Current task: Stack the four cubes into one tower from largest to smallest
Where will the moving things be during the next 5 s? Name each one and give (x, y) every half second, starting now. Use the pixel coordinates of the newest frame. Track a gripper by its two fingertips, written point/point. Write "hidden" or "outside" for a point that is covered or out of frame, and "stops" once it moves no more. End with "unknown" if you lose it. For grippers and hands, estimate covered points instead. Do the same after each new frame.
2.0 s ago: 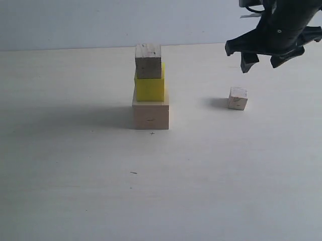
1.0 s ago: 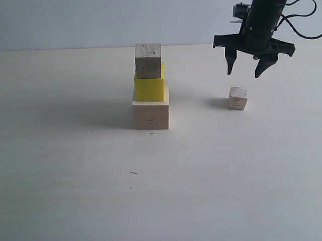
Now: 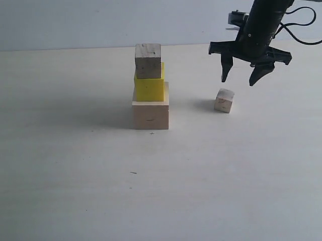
smallest pale wooden cube: (224, 100) (224, 100) (224, 100) (224, 100) (224, 100) (224, 100) (225, 101) (228, 88) (237, 57) (248, 18) (246, 0)
robot's right gripper: (223, 80)/(250, 85) (214, 74)/(240, 82) (214, 76)/(241, 83) (214, 87)/(240, 93) (213, 91)/(239, 97) (212, 93)/(238, 99) (212, 101)/(238, 107) (215, 101)/(234, 105) (225, 62)/(245, 59) (238, 18)/(261, 15) outside

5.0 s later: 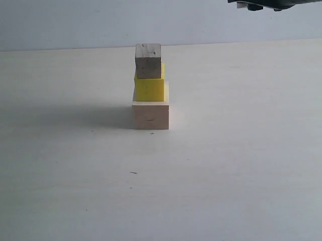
smallest pale wooden cube: (246, 0) hidden hidden hidden hidden hidden (180, 3) (164, 19) (149, 33) (147, 33) (145, 34)
robot's right gripper: outside outside outside/(317, 7) outside outside outside outside (159, 20)/(164, 7) (142, 38)/(146, 24) (140, 39)/(144, 25) (137, 41)/(141, 25)

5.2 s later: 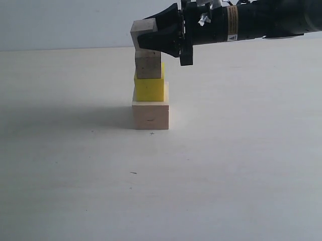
smallest pale wooden cube: (144, 34) (144, 34) (146, 37) (148, 41) (148, 41) (148, 41) (148, 41) (148, 41) (147, 41) stops
robot's right gripper: (137, 41)/(141, 25) (137, 41)/(141, 26) (138, 41)/(142, 26) (138, 45)/(144, 25) (137, 44)/(142, 25) (146, 24)/(153, 7) (162, 13)/(162, 13) (169, 27)/(169, 27) (168, 35)/(168, 35) (159, 42)/(159, 42) (197, 7)/(197, 7)

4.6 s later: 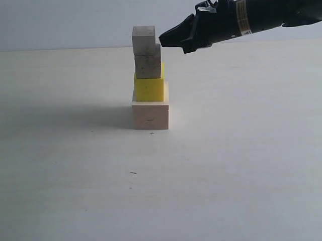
robot's right gripper: (160, 40)/(160, 40) outside outside outside stops

